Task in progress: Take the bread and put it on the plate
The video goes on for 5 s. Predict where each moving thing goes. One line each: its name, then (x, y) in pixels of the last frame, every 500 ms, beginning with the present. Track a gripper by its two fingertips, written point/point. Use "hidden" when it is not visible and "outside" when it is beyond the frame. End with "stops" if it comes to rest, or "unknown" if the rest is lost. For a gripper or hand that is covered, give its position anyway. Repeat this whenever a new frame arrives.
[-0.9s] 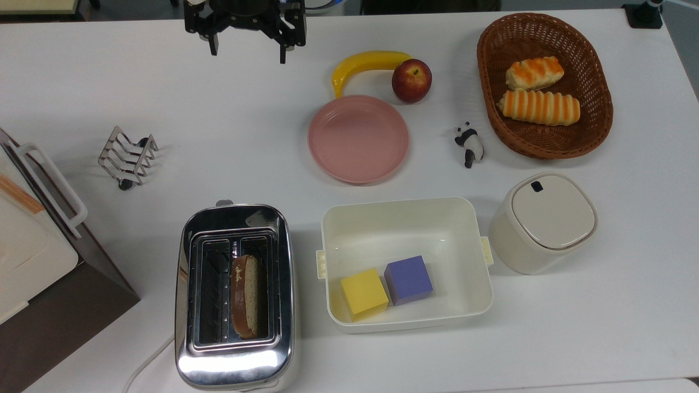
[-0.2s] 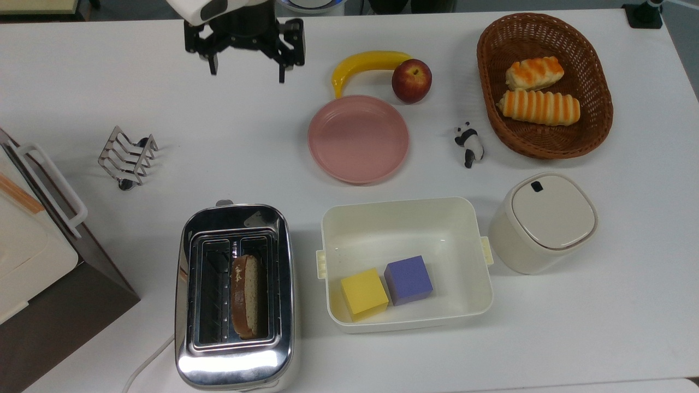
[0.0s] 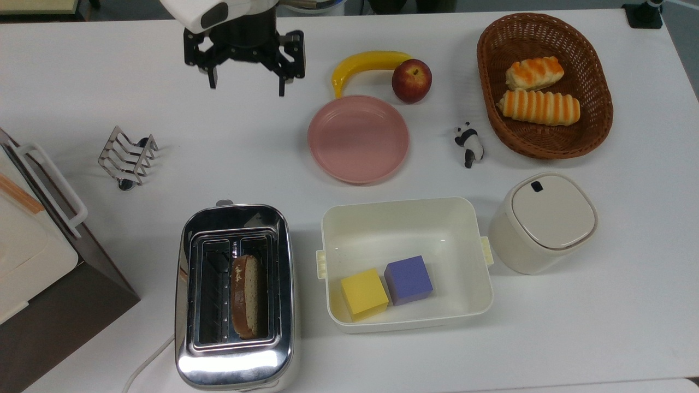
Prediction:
slice of brown bread: (247, 296) (247, 296) (247, 296) (247, 296) (247, 296) (236, 293) (218, 265) (247, 203) (309, 135) (360, 97) (375, 136)
gripper: (216, 85)/(278, 92) (213, 154)/(277, 159) (191, 208)/(256, 214) (206, 253)/(268, 259) (234, 267)/(245, 268) (220, 266)/(229, 267) (198, 226)/(208, 228) (218, 163)/(228, 164) (288, 111)/(298, 110) (345, 75)/(353, 71) (348, 112)/(377, 97)

